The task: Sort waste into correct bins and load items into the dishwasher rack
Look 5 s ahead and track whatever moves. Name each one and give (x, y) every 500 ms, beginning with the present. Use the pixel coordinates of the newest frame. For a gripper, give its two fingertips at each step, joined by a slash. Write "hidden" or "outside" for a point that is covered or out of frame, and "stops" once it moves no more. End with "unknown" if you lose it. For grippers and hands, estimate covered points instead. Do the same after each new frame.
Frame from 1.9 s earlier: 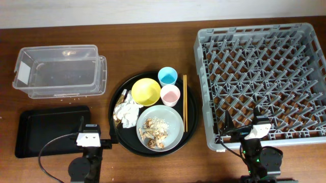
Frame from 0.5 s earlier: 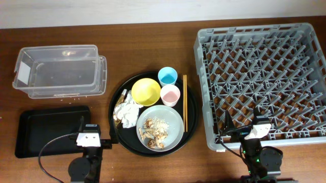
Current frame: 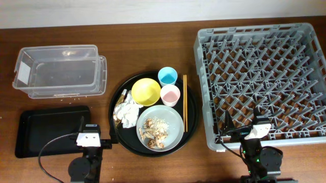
small crumpled white tissue: (125, 107) (125, 107) (125, 107) (125, 107) (125, 107) (125, 107) (125, 107) (125, 107) (125, 107) (126, 105) (126, 98)
robot's left gripper: (83, 117)/(112, 117) (83, 117)/(112, 117) (118, 118)/(140, 132) (125, 117)/(145, 140) (113, 102)/(136, 116) (107, 105)/(131, 113) (100, 112)/(125, 113) (117, 116)/(134, 116) (116, 111)/(126, 109) (121, 110)/(121, 110) (109, 94)/(109, 94)

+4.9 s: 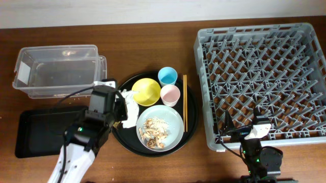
small crumpled white tissue: (126, 98) hidden hidden (77, 80) (77, 80) (77, 80) (77, 80) (77, 80) hidden hidden (77, 82)
large crumpled white napkin: (130, 111) (130, 111) (130, 111) (130, 111) (130, 111) (130, 111) (130, 111) (123, 99) (74, 74) (63, 73) (64, 76)
robot's left gripper: (117, 101)/(117, 101) (69, 62)/(69, 62) (58, 73)/(76, 62) (112, 116)/(127, 115) (125, 117)/(136, 116) (128, 118)/(133, 118) (130, 120)/(130, 120) (124, 108)/(124, 108) (78, 56)/(78, 56) (62, 66)/(83, 54) (112, 106)/(132, 106)

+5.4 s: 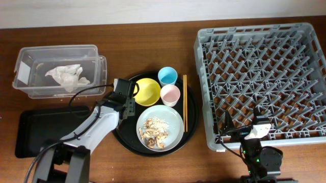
gold wrapper: (120, 109) (121, 109) (111, 99) (98, 87) (85, 74) (83, 72) stops
robot's left gripper: (112, 105)/(128, 105) (114, 105)/(120, 104) (96, 92)/(96, 92) (58, 56)/(60, 54) (47, 65)/(71, 51) (77, 122)/(101, 110) (64, 141)/(79, 116) (68, 142)/(82, 118) stops
robot's right gripper: (227, 111)/(253, 109) (227, 111)/(253, 109) (227, 111)/(253, 109) (227, 111)/(253, 109) (227, 111)/(253, 109) (227, 111)/(253, 109) (207, 125)/(221, 116) (208, 107)/(218, 99) (158, 104)/(182, 91) (152, 96)/(168, 94) (156, 95)/(166, 94)

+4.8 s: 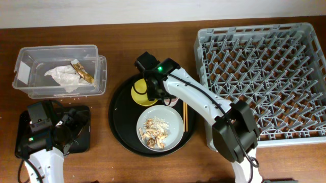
pink cup: (170, 95) (170, 95) (170, 95) (170, 95) (174, 100) (219, 80) (238, 72) (241, 76) (244, 83) (246, 88) (246, 90)
robot's right gripper: (155, 96)/(168, 94) (157, 95)/(166, 95) (158, 95)/(165, 95) (158, 95)/(165, 95) (164, 99)/(164, 99) (242, 70)/(243, 70) (239, 64)/(239, 64) (245, 73)/(245, 73) (269, 86)/(276, 94) (241, 80)/(241, 80) (258, 81)/(258, 81)

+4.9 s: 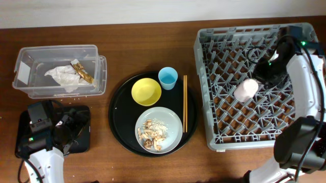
blue cup: (168, 78) (168, 78) (168, 78) (168, 78) (168, 78) (169, 79) (247, 54) (222, 97) (210, 90) (221, 95) (222, 103)
robot's right gripper: (257, 81)/(257, 81) (184, 72)/(205, 70) (150, 71)/(164, 69) (158, 76)/(162, 76) (154, 64)/(166, 65) (161, 77)/(161, 77) (237, 49)/(237, 49) (224, 93)/(224, 93) (215, 86)/(215, 86) (228, 96)/(229, 100) (235, 97)/(243, 100)

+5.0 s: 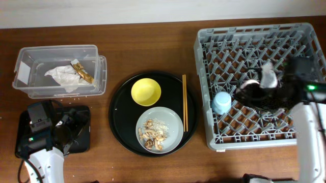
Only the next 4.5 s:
yellow bowl: (146, 92) (146, 92) (146, 92) (146, 92) (146, 92) (146, 92) (146, 92) (158, 91) (218, 84) (278, 77)
robot's right gripper: (235, 97)/(243, 100) (230, 97)/(230, 97) (227, 95)/(227, 95) (239, 97)/(239, 97) (169, 90)/(187, 87) (126, 99)/(142, 92) (125, 102)/(136, 95) (134, 99)/(134, 98) (197, 32)/(197, 32) (265, 67)/(265, 67)

